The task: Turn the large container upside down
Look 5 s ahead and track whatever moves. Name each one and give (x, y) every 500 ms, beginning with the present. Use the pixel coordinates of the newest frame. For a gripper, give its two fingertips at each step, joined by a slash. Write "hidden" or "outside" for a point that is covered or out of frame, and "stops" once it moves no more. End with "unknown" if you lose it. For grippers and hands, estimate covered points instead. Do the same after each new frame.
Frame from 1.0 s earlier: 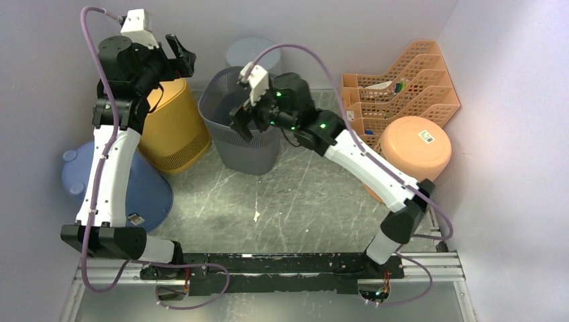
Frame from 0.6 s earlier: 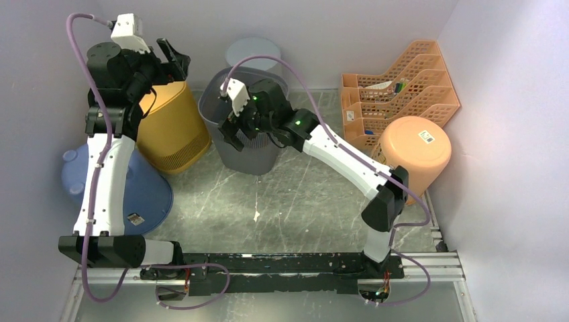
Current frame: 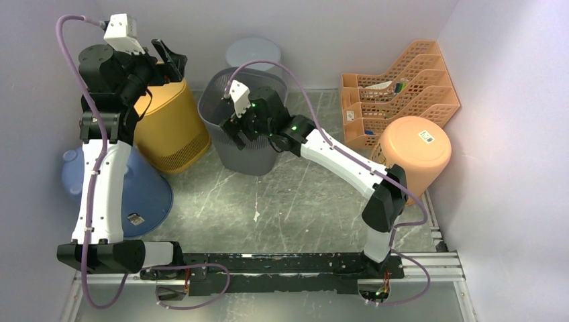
large grey slatted bin: (243, 120) (244, 125) (237, 139) (214, 176) (231, 170) (251, 159) (249, 160) (222, 173) (225, 162) (240, 142) (242, 144)
robot's left gripper: (156, 58)/(184, 57) (153, 54)/(181, 53) (137, 34)/(169, 33) (133, 29)/(165, 30) (134, 29)/(166, 29) (137, 29)/(168, 29) (137, 26)/(169, 26) (130, 20)/(163, 21) (128, 23)/(162, 23) (130, 27)/(163, 28) (143, 38)/(174, 38)
robot's right gripper: (229, 136)/(247, 116) (237, 130)/(238, 129) (226, 132)/(227, 131) (232, 154)/(232, 154) (265, 149)/(265, 149) (286, 145)/(286, 145) (284, 137)/(284, 137) (247, 143)/(247, 143) (262, 136)/(261, 137) (288, 131)/(287, 133) (287, 148)/(285, 160)

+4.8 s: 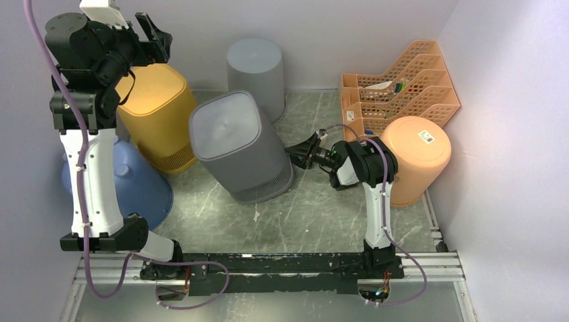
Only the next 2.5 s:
large grey slatted bin: (239, 146) (247, 141) (249, 136) (259, 135) stops
robot's left gripper: (139, 35)/(171, 35) (154, 42)/(184, 43) (164, 49)/(193, 50) (168, 49)/(197, 51) (177, 56)/(204, 59) (178, 57)/(206, 61)
robot's right gripper: (286, 149)/(285, 155) (286, 137)/(284, 149) (285, 121)/(289, 129) (290, 129)/(303, 135) (291, 97)/(315, 93) (311, 92)/(340, 88)

